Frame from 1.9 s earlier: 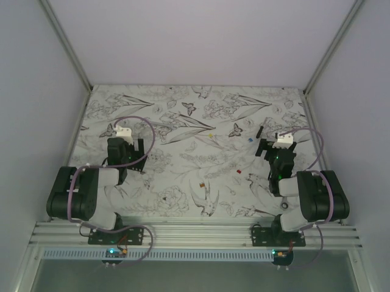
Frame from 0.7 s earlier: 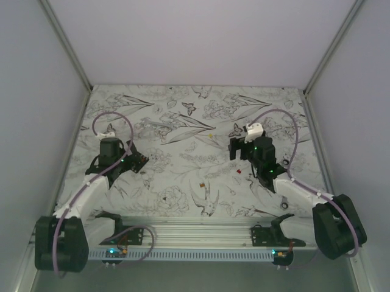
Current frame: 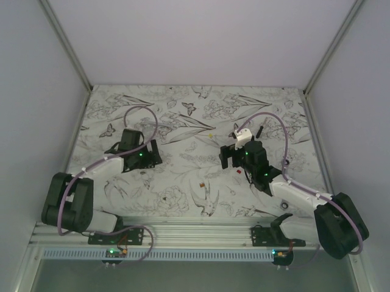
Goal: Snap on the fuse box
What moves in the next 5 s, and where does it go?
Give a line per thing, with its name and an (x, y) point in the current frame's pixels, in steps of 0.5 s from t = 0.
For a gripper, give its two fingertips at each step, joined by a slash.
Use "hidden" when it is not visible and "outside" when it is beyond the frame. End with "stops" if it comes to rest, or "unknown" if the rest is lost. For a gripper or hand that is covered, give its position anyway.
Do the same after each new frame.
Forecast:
black fuse box: (146, 160) (150, 161) (151, 161) (162, 162) (177, 163) (186, 164) stops
robot's left gripper: (144, 166)/(161, 162) (143, 162)/(162, 159) (146, 155)/(162, 153) (166, 158)/(179, 157) (185, 160)/(202, 157) (173, 158)/(194, 153) (146, 168)/(165, 159) (147, 172)/(166, 163) (153, 172)/(171, 164) (168, 170)/(182, 163) (167, 170)/(181, 161)
robot's right gripper: (220, 155)/(238, 148) (219, 156)/(237, 149) (219, 157)/(237, 150) (219, 161)/(237, 154) (217, 169)/(235, 163) (202, 181)/(213, 175) (199, 185)/(206, 181) (199, 186)/(204, 183) (200, 185)/(204, 183) (202, 182)/(205, 181) (199, 186)/(204, 183)

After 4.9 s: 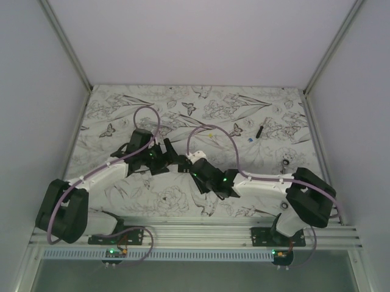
orange blade fuse: hidden hidden hidden hidden hidden hidden (193, 167) (193, 166) (188, 160) (184, 152) (184, 150)
robot's left gripper: (169, 170)/(183, 162) (156, 171)/(172, 161) (155, 172)/(171, 162) (156, 173)/(171, 163) (163, 173)/(177, 164) (176, 168)/(186, 162) (186, 167)/(190, 165) (189, 167)/(190, 166) (186, 160)/(187, 160) (181, 152)/(181, 151) (184, 148)/(184, 148)
robot's right gripper: (199, 185)/(204, 181) (200, 189)/(206, 186) (199, 190)/(204, 187) (200, 190)/(204, 188) (200, 188)/(203, 186) (194, 175)/(196, 172) (191, 168)/(193, 166) (190, 169)/(192, 167) (188, 164)/(194, 158) (190, 151)/(193, 148) (188, 148)/(189, 147)

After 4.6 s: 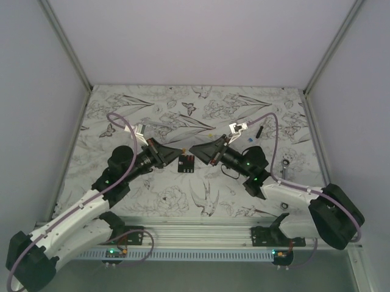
black fuse box: (186, 164) (186, 164) (186, 164) (186, 164) (186, 164) (189, 164) (193, 163) stops
orange blade fuse: (183, 150) (185, 150) (186, 149) (192, 151) (206, 156) (211, 160) hidden hidden hidden hidden hidden
robot's left gripper: (182, 150)/(182, 150) (184, 148)/(184, 148) (185, 147)/(185, 147) (180, 154)/(186, 154) (172, 164)/(179, 162) (180, 165)/(185, 163) (187, 169)/(194, 166) (164, 166)/(177, 159) (151, 169)/(167, 160) stops
robot's right gripper: (190, 149)/(192, 147) (187, 149)/(188, 148) (187, 147)/(187, 147) (193, 148)/(193, 148) (208, 154)/(208, 154) (212, 158)/(212, 158) (208, 151)/(208, 151) (194, 155)/(194, 155) (190, 156)/(190, 156) (190, 157)/(190, 157) (190, 159)/(190, 159)

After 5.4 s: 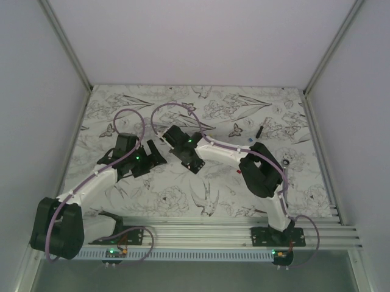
black fuse box: (193, 163) (195, 165) (202, 170) (202, 174) stops
robot's right gripper: (188, 158)/(188, 158) (192, 161)/(192, 161) (196, 164)/(196, 164) (198, 168)/(198, 168) (195, 173)/(198, 170) (197, 173)/(200, 170) (198, 170)/(199, 169) (198, 171)/(198, 170) stops

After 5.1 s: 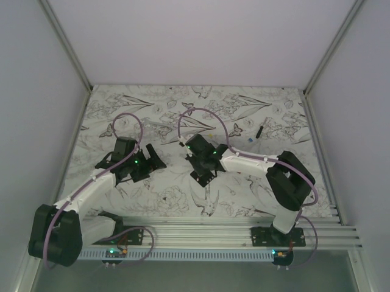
robot's right gripper: (199, 172)/(199, 172) (198, 170)/(198, 170) (197, 170)/(199, 168) (201, 173)/(203, 171) (203, 174)/(203, 174) (204, 175)/(204, 175) (202, 171)/(202, 171) (200, 170)/(201, 169) (202, 162)/(209, 158) (234, 173)/(243, 171) (235, 168)/(245, 169)

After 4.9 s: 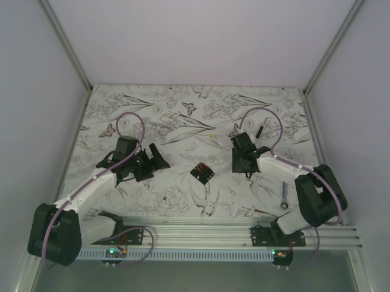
red blade fuse: hidden hidden hidden hidden hidden hidden hidden (199, 157) (198, 155) (195, 150) (191, 145)
robot's left gripper: (153, 175)/(169, 166) (154, 175)/(170, 165) (154, 175)/(170, 166) (155, 175)/(170, 165) (156, 174)/(172, 165) (166, 168)/(180, 159) (188, 159)/(197, 153) (197, 156)/(201, 154) (200, 155)/(201, 154) (200, 153)/(201, 153) (191, 141)/(191, 141)
robot's right gripper: (236, 170)/(245, 170) (237, 170)/(244, 170) (238, 172)/(245, 172) (238, 172)/(243, 172) (239, 171)/(242, 171) (227, 167)/(229, 166) (207, 160)/(210, 159) (201, 158)/(203, 157) (199, 157)/(202, 155) (198, 155)/(202, 153) (198, 149)/(202, 148)

